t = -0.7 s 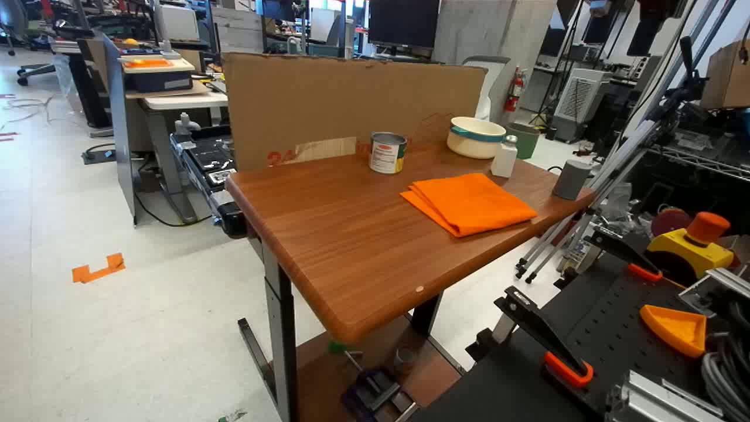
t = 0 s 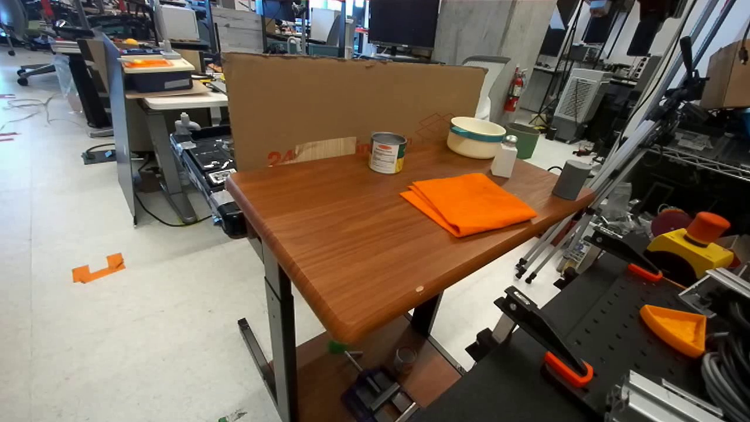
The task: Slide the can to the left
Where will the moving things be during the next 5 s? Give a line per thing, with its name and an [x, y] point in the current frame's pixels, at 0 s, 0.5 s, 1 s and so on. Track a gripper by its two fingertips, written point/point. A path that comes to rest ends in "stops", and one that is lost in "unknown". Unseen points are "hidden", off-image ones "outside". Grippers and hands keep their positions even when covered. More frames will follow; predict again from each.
tin can with green and yellow label: [388, 154] [388, 154] [388, 154] [388, 154] [388, 154] [388, 154] [368, 156] [334, 160] [313, 162] stops
gripper: [636, 55]/[596, 45] [611, 56]/[570, 46] [540, 78]/[499, 77] [504, 99]/[467, 107] [478, 112]/[442, 123] [464, 129]/[429, 143] [447, 145]/[412, 163] [419, 155]/[385, 178] [401, 153]/[368, 181] [438, 154]/[403, 181] unknown

